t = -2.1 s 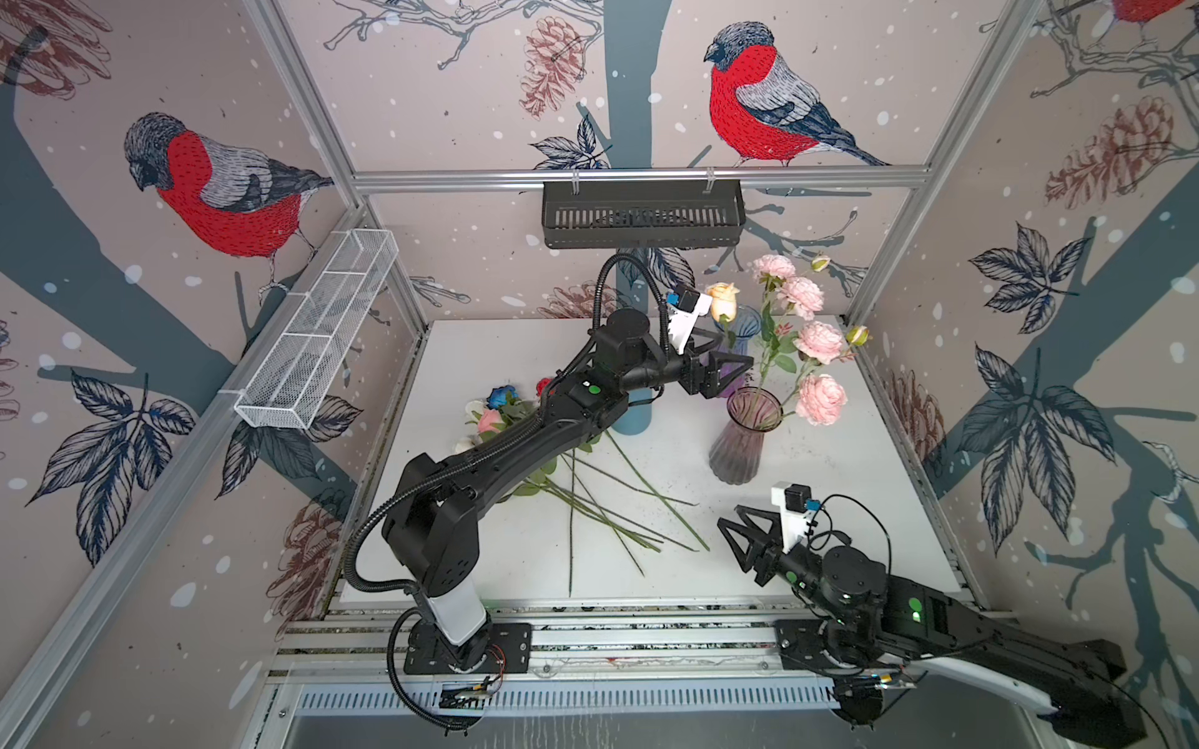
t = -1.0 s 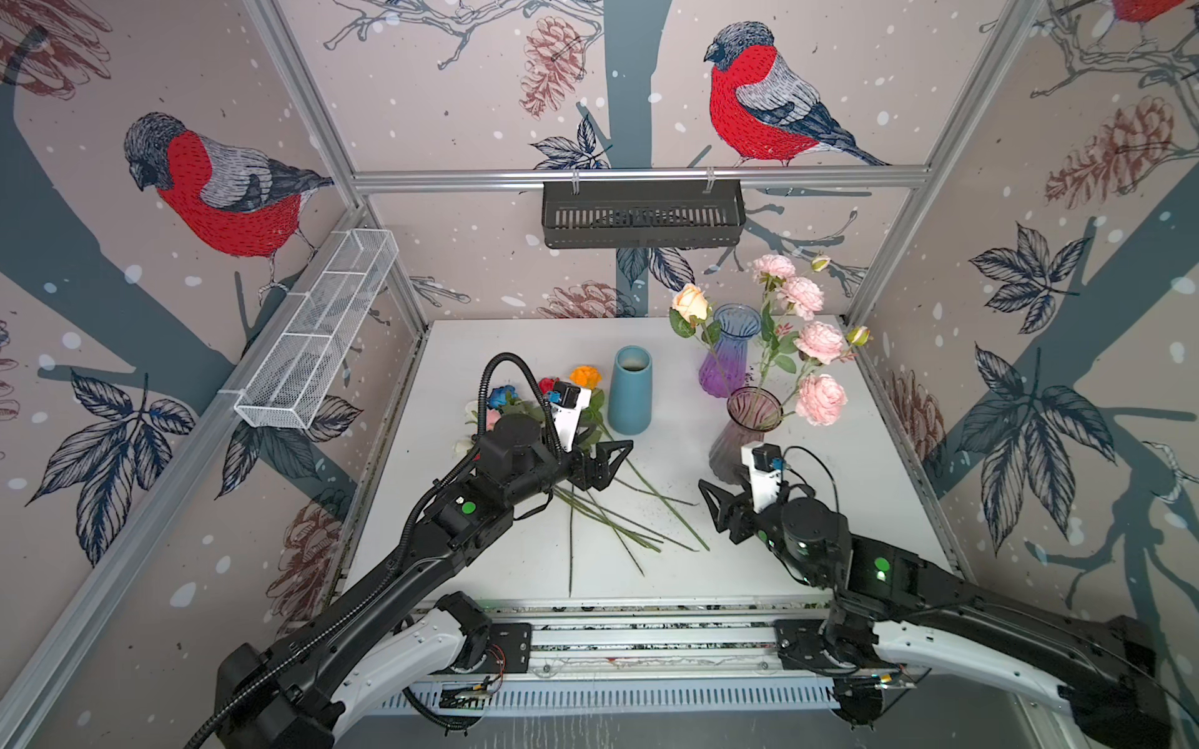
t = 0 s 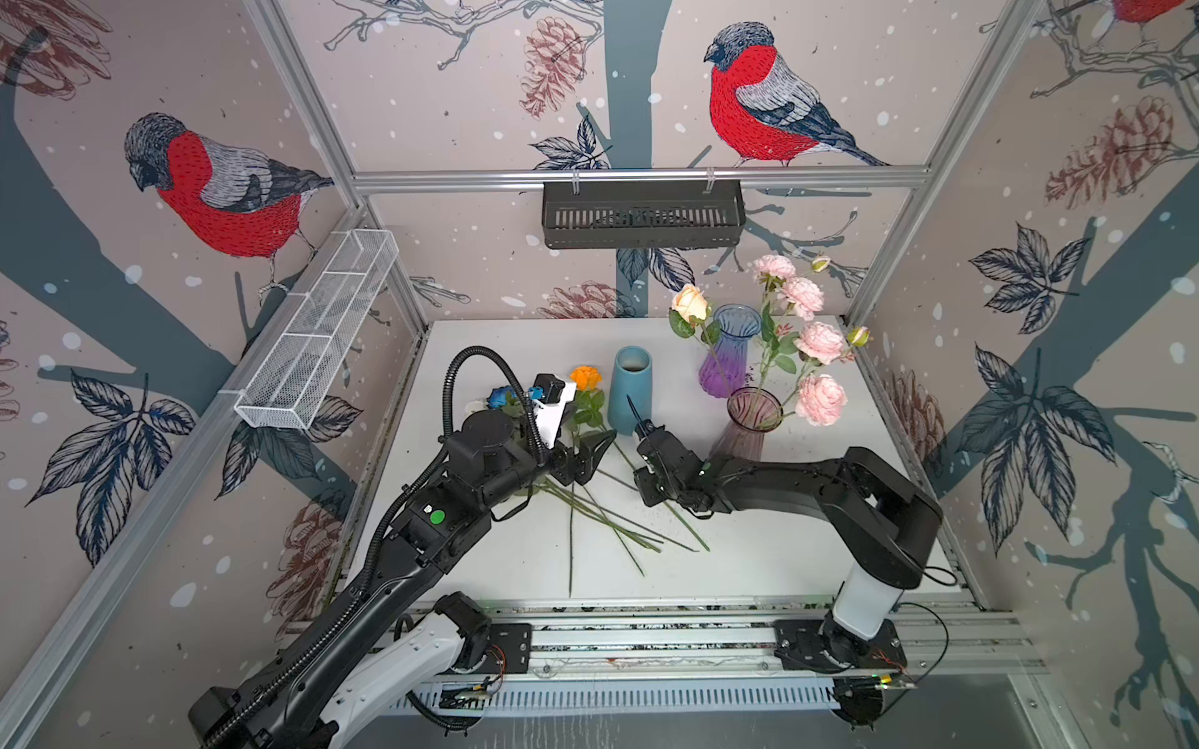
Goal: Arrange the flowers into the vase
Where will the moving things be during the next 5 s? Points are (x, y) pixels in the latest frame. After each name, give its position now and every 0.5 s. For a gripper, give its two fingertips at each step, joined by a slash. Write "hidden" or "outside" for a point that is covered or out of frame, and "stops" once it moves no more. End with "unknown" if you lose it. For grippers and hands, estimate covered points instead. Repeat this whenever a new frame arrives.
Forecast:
yellow rose: (624, 451) (626, 440) (624, 426) (611, 408) (598, 411) (589, 410) (615, 355) (694, 288) (781, 280) (797, 298) (786, 322)
robot's left gripper: (579, 407)/(615, 432) (572, 408)/(608, 431) (570, 402)/(596, 418) (582, 406)/(601, 423) (596, 415)/(607, 431) (605, 426)/(606, 428) (608, 398)/(609, 401) (721, 323)/(724, 326) (769, 326)/(771, 329) (784, 345)/(787, 347) (766, 345)/(773, 350)
robot's right gripper: (636, 481)/(655, 473) (643, 477)/(645, 476) (625, 460)/(627, 459) (637, 459)/(639, 458) (618, 482)/(620, 480) (619, 479)/(624, 473) (685, 460)/(707, 446) (809, 456)/(832, 461) (835, 464)/(855, 469) (828, 466)/(848, 471) (826, 467)/(846, 471)

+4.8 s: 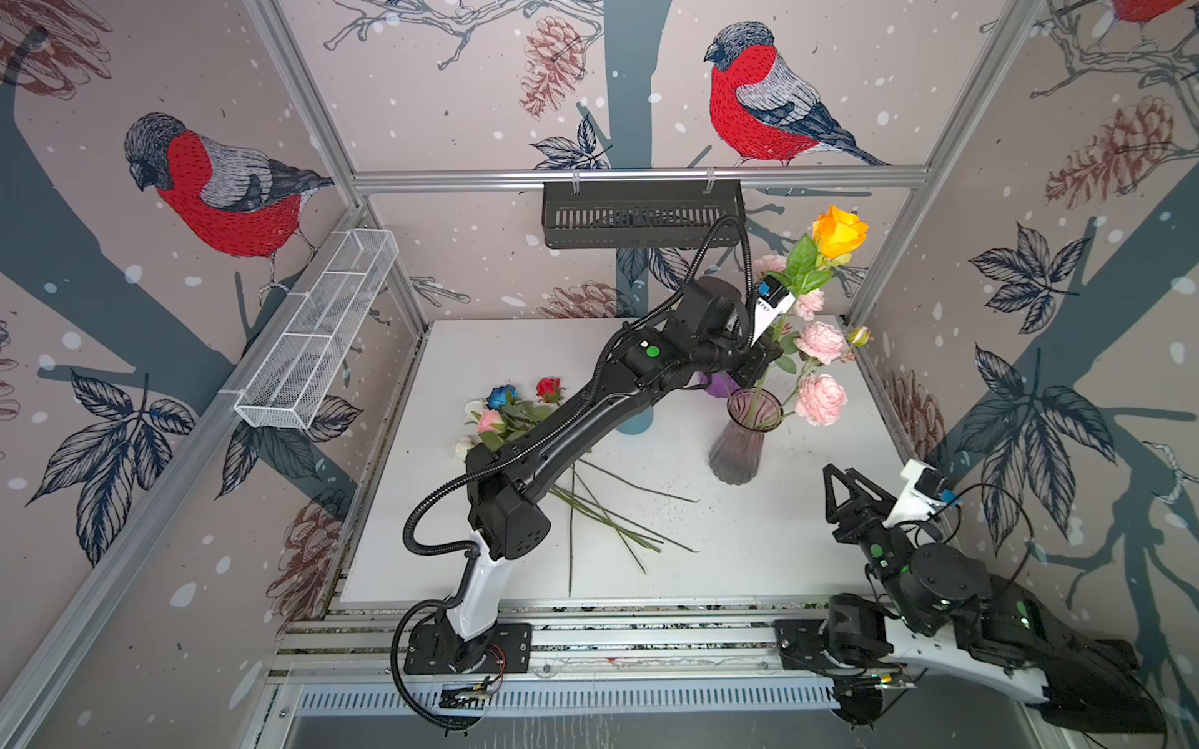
yellow rose: (794, 309) (774, 341) (772, 343) (768, 343) (763, 344) (759, 345) (752, 344) (745, 343) stops
robot's left gripper: (779, 350)/(782, 352) (753, 334)/(782, 355) (724, 312)/(754, 338) (640, 357)/(666, 379) stops
robot's right gripper: (826, 467)/(847, 471) (824, 467)/(846, 471) (813, 468)/(834, 470) (737, 428)/(744, 427) (739, 336)/(767, 337) (716, 343)/(738, 342) (740, 334)/(769, 334) (699, 449)/(729, 423) (705, 503)/(750, 492) (740, 455)/(789, 456) (718, 443)/(765, 433)

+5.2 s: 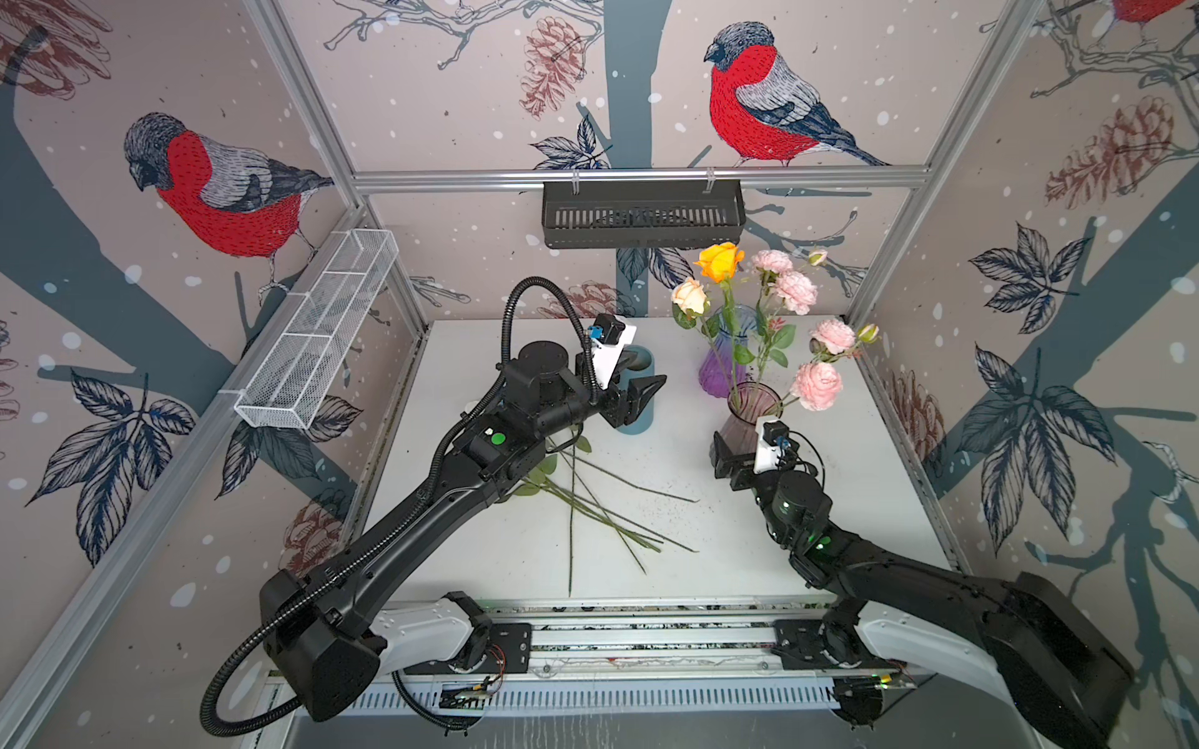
yellow rose: (734, 339) (721, 342) (727, 337) (731, 326) (734, 316) (738, 305) (757, 299) (777, 293) (796, 286) (814, 274) (832, 262)
smoky brown glass vase: (744, 431) (742, 423) (751, 416) (745, 409) (739, 403) (732, 397) (752, 389) (771, 382) (791, 374) (800, 359) (809, 343)
pink peony spray: (802, 343) (786, 330) (789, 322) (793, 324) (797, 326) (802, 328) (820, 318) (838, 309) (856, 300) (866, 287) (876, 275)
cream rose: (714, 354) (709, 361) (721, 356) (724, 340) (726, 325) (729, 309) (748, 303) (767, 296) (787, 290) (802, 277) (816, 264)
robot's left gripper: (638, 356)/(665, 378) (637, 355)/(664, 378) (637, 354)/(663, 378) (637, 354)/(663, 378) (635, 353)/(662, 377) (629, 350)/(656, 373) (629, 348)/(656, 371) (628, 347)/(655, 370) (612, 337)/(637, 355) stops
robot's right gripper: (716, 434)/(764, 427) (721, 420)/(763, 420) (743, 413)/(772, 415) (749, 400)/(791, 403) (720, 396)/(767, 394) (711, 385)/(752, 386) (743, 381)/(776, 385) (764, 369)/(797, 375) (777, 358)/(810, 363) (802, 340)/(834, 347) (805, 325)/(836, 332)

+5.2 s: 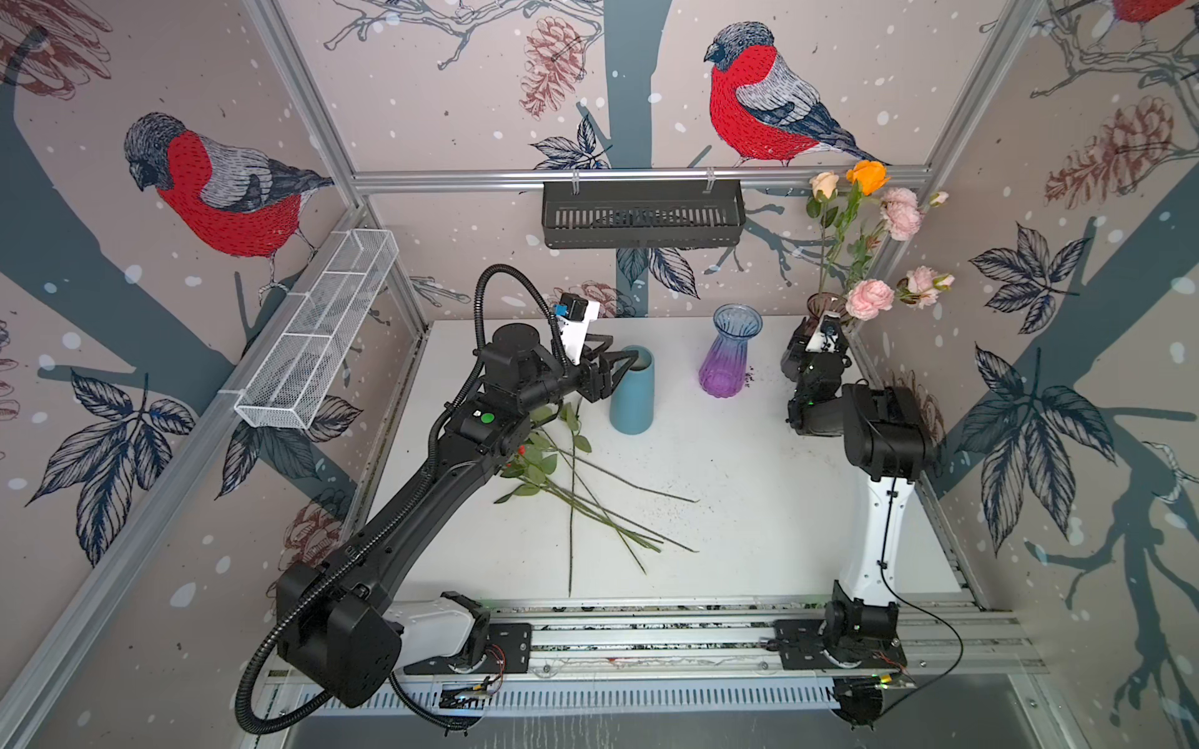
purple-blue glass vase: (729, 352) (729, 352) (729, 352) (729, 352) (729, 352) (727, 352) (724, 352) (720, 367) (712, 403) (704, 440) (706, 440)
robot's left gripper: (613, 339)/(637, 354) (613, 339)/(637, 354) (611, 338)/(635, 353) (602, 332)/(626, 348) (595, 328)/(620, 344) (588, 327)/(614, 342) stops
robot's right gripper: (805, 320)/(835, 326) (802, 322)/(834, 328) (795, 330)/(839, 338) (789, 355)/(835, 365) (780, 317)/(821, 329) (772, 301)/(794, 316) (745, 318)/(759, 328) (757, 360)/(760, 362) (734, 413)/(738, 414) (722, 415)/(736, 418) (791, 374)/(816, 381)

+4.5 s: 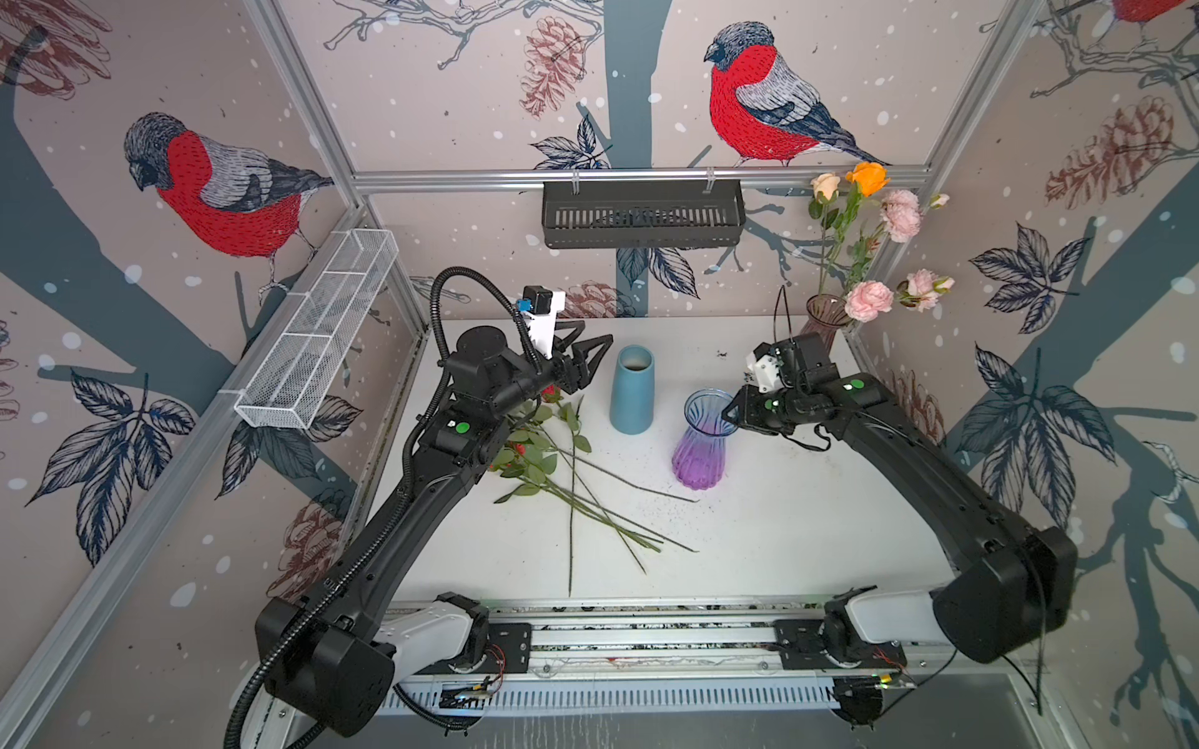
blue rose: (560, 474) (560, 474) (560, 474) (560, 474) (560, 474) (560, 474) (576, 458) (616, 420) (624, 398) (622, 391) (610, 312)
robot's left gripper: (585, 324)/(611, 338) (581, 329)/(608, 340) (581, 403)/(609, 406) (560, 435)/(587, 429) (535, 369)/(569, 375) (512, 374)/(546, 379) (513, 374)/(545, 378) (546, 379)/(569, 390) (634, 397)/(642, 423) (646, 400)/(651, 411) (652, 374)/(654, 376)
robot's right gripper: (722, 415)/(736, 418) (791, 374)/(816, 381) (786, 464)/(808, 474) (730, 495)/(746, 496) (605, 506)/(625, 494) (578, 494)/(591, 487) (586, 483)/(588, 483) (635, 462)/(637, 461) (662, 456)/(663, 455) (655, 463)/(656, 461) (697, 446)/(723, 432)

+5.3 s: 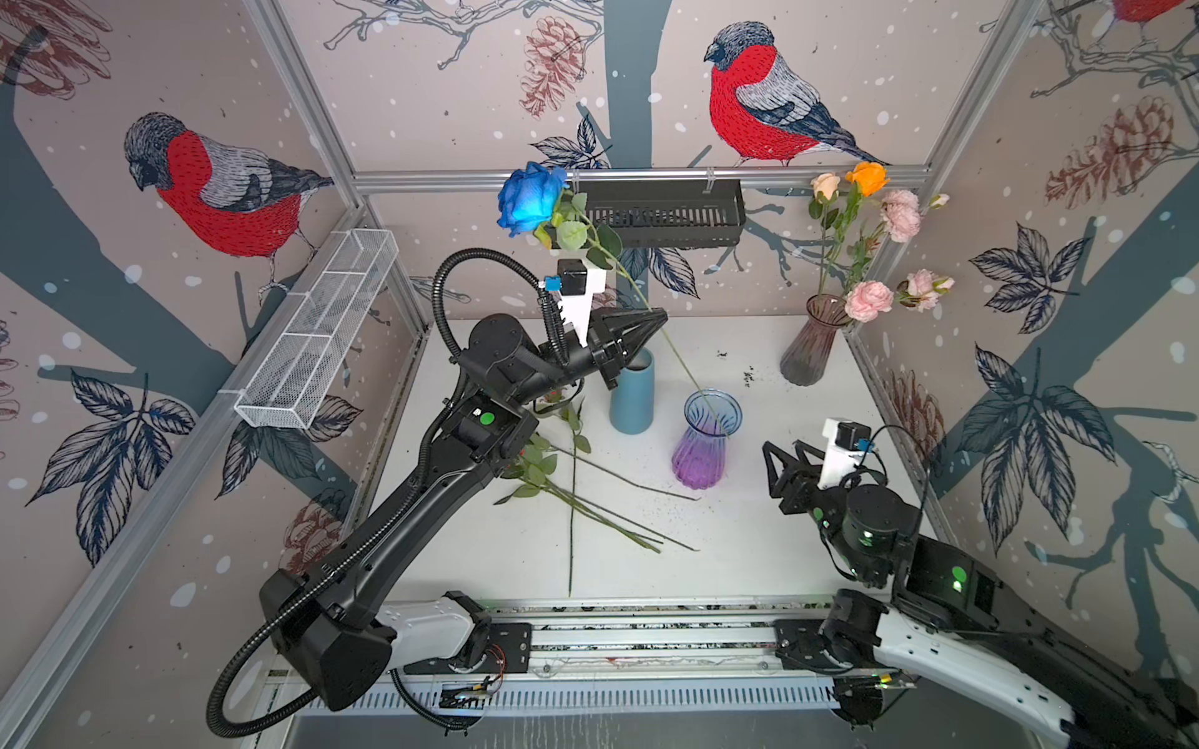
blue rose: (603, 270) (674, 280) (701, 302) (725, 325) (740, 339) stops
pink rose: (577, 457) (577, 457) (577, 457) (577, 457) (577, 457) (577, 457) (577, 457) (583, 427) (587, 397) (585, 381) (583, 367)
robot's left gripper: (664, 312)/(665, 314) (705, 308)/(707, 310) (716, 345)/(731, 360) (615, 376)/(643, 399) (540, 371)/(576, 387) (517, 363)/(553, 373) (512, 360)/(547, 369) (516, 360)/(547, 369) (547, 362)/(571, 379) (592, 382)/(602, 409) (601, 389)/(609, 415)
robot's right gripper: (764, 445)/(794, 445) (772, 458)/(801, 459) (767, 464)/(797, 465) (759, 464)/(787, 463) (629, 496)/(655, 481) (571, 482)/(595, 467) (604, 480)/(620, 468) (605, 468)/(607, 467) (637, 435)/(638, 434) (638, 436)/(640, 434) (618, 450)/(619, 448)

